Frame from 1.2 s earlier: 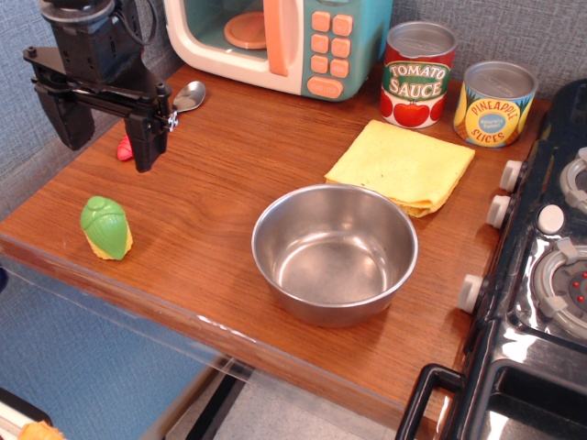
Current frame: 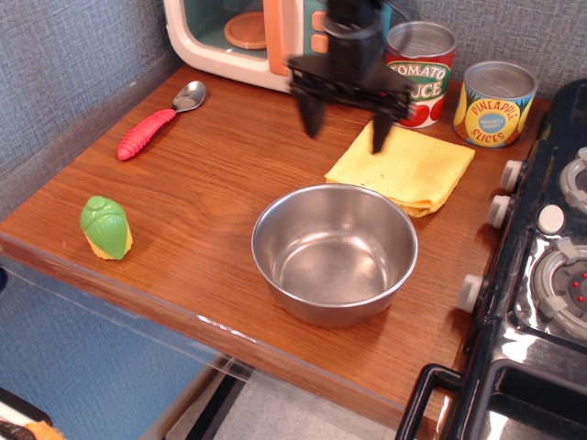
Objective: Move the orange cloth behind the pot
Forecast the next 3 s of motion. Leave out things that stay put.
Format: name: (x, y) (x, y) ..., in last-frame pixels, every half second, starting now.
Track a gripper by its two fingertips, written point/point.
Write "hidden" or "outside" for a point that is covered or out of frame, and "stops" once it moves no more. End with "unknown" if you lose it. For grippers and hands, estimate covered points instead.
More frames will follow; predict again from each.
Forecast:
folded yellow-orange cloth: (402, 167) (409, 163) (417, 159) (372, 152) (296, 143) (231, 135) (225, 134)
black robot gripper: (313, 137)/(377, 152) (364, 155)/(425, 170) (384, 157)/(441, 170) (340, 148)/(394, 163) (266, 137)/(316, 153) (203, 131)/(251, 145) (209, 72)/(262, 82)

